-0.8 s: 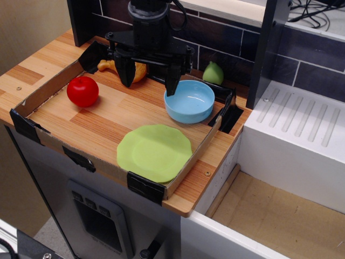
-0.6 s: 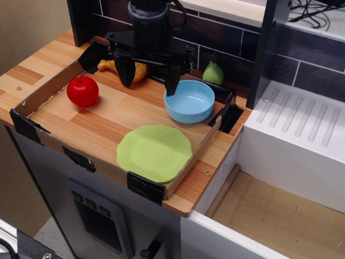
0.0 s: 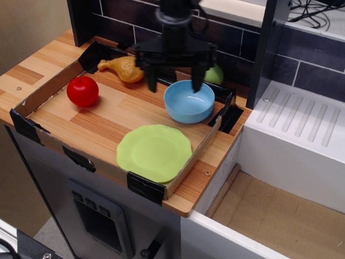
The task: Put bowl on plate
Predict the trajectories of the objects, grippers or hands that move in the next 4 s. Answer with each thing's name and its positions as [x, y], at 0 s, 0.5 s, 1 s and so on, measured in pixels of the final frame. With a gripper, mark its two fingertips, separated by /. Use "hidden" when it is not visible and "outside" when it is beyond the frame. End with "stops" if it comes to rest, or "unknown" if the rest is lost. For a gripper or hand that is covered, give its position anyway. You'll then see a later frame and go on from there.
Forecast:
light blue bowl: [189, 101] [189, 101] [189, 101] [188, 103] [184, 107] [171, 104] [154, 123] [148, 133] [148, 136]
black robot gripper: [153, 92]/[196, 92] [177, 91]/[215, 89] [191, 97]/[220, 96] [202, 108]/[220, 106] [203, 113]/[213, 112] [191, 107]/[204, 110] [174, 127]/[187, 130] [163, 134]/[189, 136] [156, 134]/[203, 133]

